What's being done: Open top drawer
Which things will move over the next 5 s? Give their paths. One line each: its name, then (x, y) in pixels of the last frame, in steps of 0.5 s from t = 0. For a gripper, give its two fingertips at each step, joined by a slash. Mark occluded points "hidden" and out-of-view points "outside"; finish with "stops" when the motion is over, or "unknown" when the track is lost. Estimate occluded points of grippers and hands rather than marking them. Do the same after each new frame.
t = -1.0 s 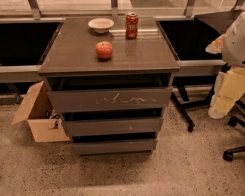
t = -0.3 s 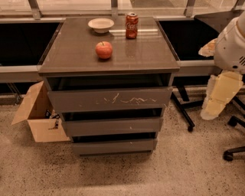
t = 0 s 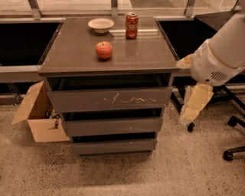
robot gripper with yellow fingers: (177, 65)/(184, 122) (161, 73)/(167, 125) (154, 78)/(162, 128) (147, 82)/(156, 128) (144, 85)/(152, 128) (143, 85)/(151, 126) (142, 86)/(149, 124) (140, 84)/(147, 121) (139, 82)/(144, 118) (136, 83)/(141, 115) (134, 86)/(136, 109)

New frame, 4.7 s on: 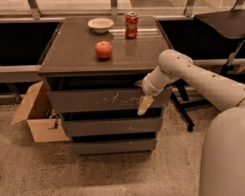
gray scratched drawer: (110, 95) (110, 95) (109, 98) (109, 101) (109, 102) (109, 102) (109, 102) (109, 102) (109, 102) (109, 103) (109, 108)
robot gripper with yellow fingers: (135, 84)/(139, 114) (134, 87)/(135, 107) (133, 92)/(134, 105) (132, 97)/(133, 105) (132, 98)/(132, 105) (131, 98)/(132, 105) (131, 90)/(136, 112) (131, 83)/(139, 121) (127, 89)/(140, 127) (127, 100)/(138, 128) (128, 110)/(134, 125)

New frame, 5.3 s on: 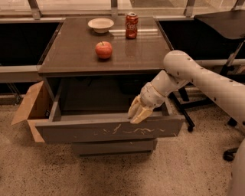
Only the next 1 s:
robot gripper with yellow fingers: (129, 116)/(132, 122) (130, 114)/(133, 118) (135, 108)/(137, 111)

